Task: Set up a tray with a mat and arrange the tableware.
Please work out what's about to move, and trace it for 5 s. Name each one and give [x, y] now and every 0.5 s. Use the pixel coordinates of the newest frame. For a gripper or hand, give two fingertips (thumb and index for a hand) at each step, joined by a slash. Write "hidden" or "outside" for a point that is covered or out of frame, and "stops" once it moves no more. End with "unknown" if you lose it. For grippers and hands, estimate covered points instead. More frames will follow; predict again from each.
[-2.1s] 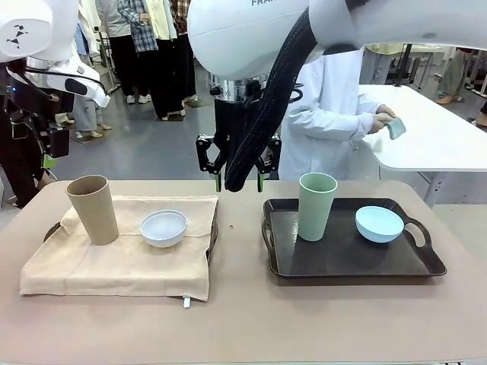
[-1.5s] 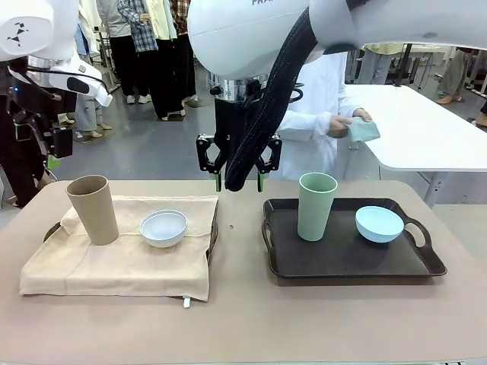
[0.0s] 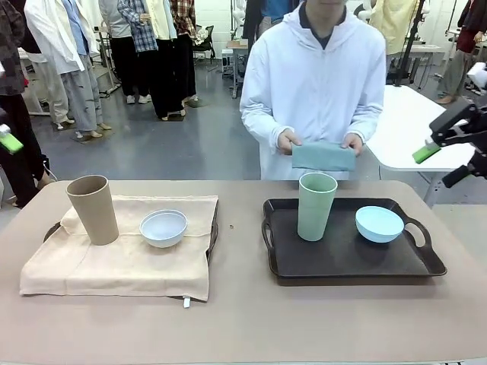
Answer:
teal cloth mat: [323, 157] [326, 158] [329, 160] [333, 162] [323, 157] [327, 153] [328, 154] [325, 156] stops
hand on the left: [300, 144]/[295, 151] [303, 146]/[298, 152] [305, 147]/[300, 153] [308, 148]/[303, 154] [296, 150]/[292, 156] [300, 148]/[300, 159] [312, 132]/[317, 147] [318, 123]/[324, 138] [319, 125]/[324, 138] [320, 125]/[323, 138] [314, 128]/[315, 138]
hand on the right: [343, 146]/[352, 153] [347, 148]/[357, 154] [351, 149]/[361, 156] [355, 151]/[365, 157] [346, 140]/[356, 147] [337, 126]/[347, 132] [324, 122]/[334, 129] [319, 124]/[330, 131] [321, 125]/[333, 132] [322, 125]/[333, 132] [328, 129]/[333, 135]
robot's left gripper: [21, 155]/outside [8, 132]/outside [11, 133]/outside [18, 161]/outside [18, 163]/outside [18, 162]/outside [18, 162]/outside [20, 159]/outside [90, 130]/[65, 142] [158, 168]/[139, 162] [186, 200]/[177, 188]
robot's right gripper: [439, 183]/[411, 161] [464, 196]/[440, 168] [485, 194]/[467, 160] outside outside outside outside outside outside outside/[467, 161] outside/[455, 176]

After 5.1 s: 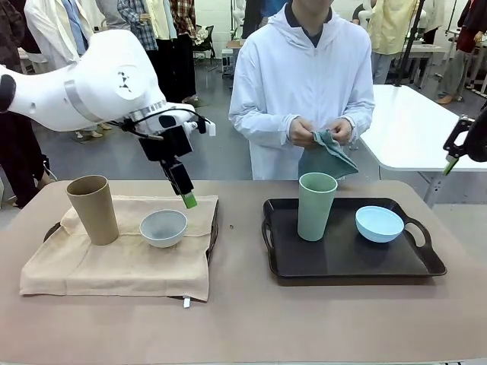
teal cloth mat: [326, 159] [326, 158] [325, 157] [324, 156] [299, 150] [306, 148] [318, 145] [329, 141] [312, 147] [303, 151] [305, 151]
hand on the left: [313, 129]/[314, 138] [297, 131]/[297, 139] [281, 134]/[281, 141] [266, 137]/[264, 142] [288, 113]/[290, 119] [316, 111]/[313, 116] [314, 115]/[311, 121] [304, 120]/[302, 127] [303, 109]/[301, 116] [310, 108]/[308, 114] [315, 108]/[313, 113]
hand on the right: [329, 130]/[333, 136] [348, 133]/[352, 140] [367, 136]/[372, 143] [387, 138]/[392, 147] [360, 155]/[361, 164] [336, 131]/[332, 144] [344, 116]/[337, 127] [360, 105]/[350, 112] [347, 112]/[346, 118] [317, 109]/[314, 115] [318, 109]/[319, 114]
robot's left gripper: [190, 205]/[181, 193] [192, 205]/[182, 193] [201, 205]/[196, 190] [258, 197]/[263, 176] [276, 206]/[280, 187] [276, 207]/[281, 187] [286, 200]/[285, 179] [288, 208]/[287, 186] [289, 214]/[288, 193] [299, 217]/[297, 195] [308, 221]/[305, 200]
robot's right gripper: outside/[447, 174] [477, 191]/[437, 173] [477, 190]/[437, 173] [452, 183]/[414, 176] [430, 186]/[396, 181] [431, 185]/[397, 180] [441, 205]/[408, 205] [420, 212]/[391, 216] [418, 211]/[389, 215] [411, 226]/[383, 227] [408, 228]/[380, 229]

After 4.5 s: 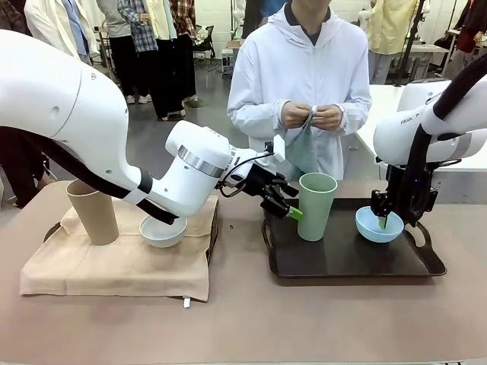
green cup: [316, 207] [316, 207] [316, 207] [321, 208] [322, 207] [323, 207] [323, 207] [337, 180] [355, 148] [362, 141] [361, 144]
light blue bowl: [379, 224] [379, 224] [379, 224] [379, 224] [378, 224] [376, 223] [375, 221] [395, 196] [421, 163] stops
teal cloth mat: [303, 151] [305, 151] [311, 152] [314, 157] [322, 162] [323, 166] [323, 169] [327, 154] [330, 137] [337, 125] [339, 152]
hand on the left: [310, 108]/[308, 114] [315, 108]/[313, 113] [315, 112]/[313, 117] [319, 121]/[316, 126] [306, 127]/[303, 133] [289, 130]/[286, 135] [272, 132]/[269, 137] [269, 110]/[266, 116] [267, 83]/[265, 90] [272, 73]/[268, 81] [266, 116]/[264, 123]
hand on the right: [317, 109]/[314, 115] [318, 109]/[319, 114] [321, 112]/[320, 118] [325, 123]/[326, 129] [345, 130]/[347, 135] [363, 133]/[365, 138] [380, 135]/[382, 141] [393, 112]/[393, 119] [409, 90]/[406, 99] [421, 70]/[418, 79] [426, 106]/[423, 115]
robot's left gripper: [299, 217]/[297, 195] [308, 221]/[305, 200] [314, 229]/[312, 209] [323, 231]/[322, 210] [328, 222]/[328, 221] [327, 221]/[327, 221] [325, 229]/[324, 211] [333, 207]/[333, 188] [353, 178]/[352, 157] [361, 171]/[358, 149] [360, 172]/[357, 150]
robot's right gripper: [411, 226]/[383, 227] [408, 228]/[380, 229] [406, 227]/[378, 227] [406, 228]/[378, 227] [394, 230]/[389, 230] [393, 227]/[391, 227] [394, 226]/[392, 226] [411, 198]/[409, 198] [447, 167]/[444, 167] stops

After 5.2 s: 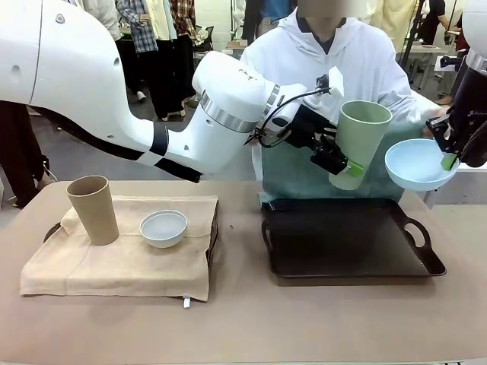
green cup: [360, 144] [360, 144] [360, 144] [360, 144] [360, 144] [360, 144] [360, 144] [360, 144] [356, 145] [339, 159] [327, 184]
light blue bowl: [422, 164] [422, 164] [422, 164] [422, 164] [422, 164] [422, 164] [422, 164] [422, 164] [422, 166] [409, 185] [393, 198]
teal cloth mat: [340, 163] [346, 208] [353, 227] [352, 243] [352, 249] stops
hand on the left: [264, 133]/[262, 140] [273, 197]/[271, 205] [276, 239]/[277, 249] [269, 243]/[268, 257] [266, 210]/[260, 221] [260, 197]/[254, 205] [258, 191]/[253, 198] [259, 181]/[254, 188] [250, 181]/[245, 188] [250, 181]/[245, 188] outside
hand on the right: [428, 120]/[425, 129] [443, 196]/[442, 202] [459, 234]/[463, 243] [443, 238]/[455, 250] [400, 208]/[416, 218] [392, 192]/[400, 200] outside outside outside [352, 182]/[355, 188] outside
robot's left gripper: [360, 172]/[357, 150] [360, 172]/[357, 150] [360, 172]/[357, 150] [360, 172]/[357, 150] [360, 172]/[357, 150] [360, 171]/[357, 150] [360, 171]/[357, 150] [360, 171]/[357, 150] [359, 172]/[356, 151] [342, 185]/[341, 164] [331, 209]/[333, 188]
robot's right gripper: [449, 167]/[446, 167] [449, 168]/[446, 167] [449, 168]/[446, 167] [449, 168]/[446, 167] [449, 168]/[446, 167] [449, 168]/[446, 167] [449, 168]/[446, 167] [449, 168]/[446, 167] [449, 168]/[446, 168] [433, 189]/[431, 189] [414, 203]/[412, 203]

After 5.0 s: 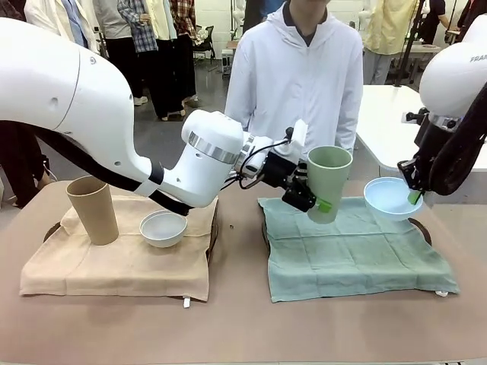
green cup: [327, 184] [313, 195] [314, 197] [319, 205] [317, 209] [317, 210] [314, 210] [309, 210] stops
light blue bowl: [393, 198] [377, 214] [377, 214] [372, 223] [367, 229] stops
robot's left gripper: [331, 209]/[333, 188] [316, 220]/[319, 200] [316, 222]/[318, 201] [320, 229]/[323, 208] [319, 233]/[321, 213] [319, 233]/[321, 213] [312, 234]/[315, 211] [287, 225]/[287, 206] [242, 201]/[232, 181] [231, 193]/[212, 170] [231, 191]/[213, 169]
robot's right gripper: [414, 203]/[412, 203] [395, 218]/[393, 218] [395, 219]/[393, 219] [391, 228]/[389, 228] [383, 232]/[382, 232] [393, 235]/[371, 234] [400, 227]/[381, 227] [429, 216]/[401, 219] [449, 201]/[418, 205] [454, 193]/[421, 196] [455, 191]/[422, 194]

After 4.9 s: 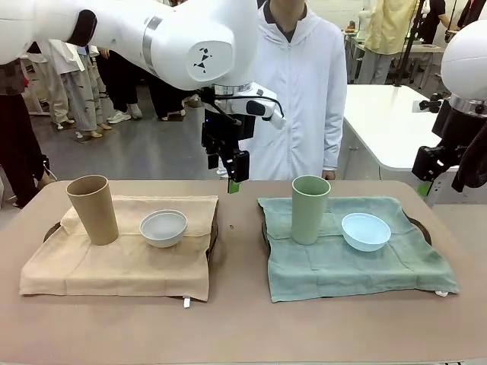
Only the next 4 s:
hand on the left: outside outside outside [235, 184]/[230, 191] [232, 184]/[227, 191] [228, 185]/[222, 192] [220, 185]/[215, 192] [219, 186]/[213, 192] [223, 185]/[217, 192]
hand on the right: [323, 177]/[328, 186] [323, 177]/[328, 186] [323, 177]/[327, 186] [322, 177]/[327, 186] [320, 177]/[324, 186] [316, 177]/[321, 186] [311, 177]/[316, 186] [309, 176]/[314, 186] [314, 178]/[318, 187]
robot's left gripper: [233, 191]/[214, 169] [232, 191]/[213, 169] [232, 192]/[214, 169] [206, 178]/[186, 160] [142, 153]/[122, 147] [85, 142]/[70, 150] [17, 156]/[3, 175] outside outside
robot's right gripper: [454, 191]/[422, 194] [455, 191]/[422, 194] [455, 191]/[422, 194] [460, 198]/[427, 199] [469, 193]/[438, 187] outside/[467, 163] outside outside outside

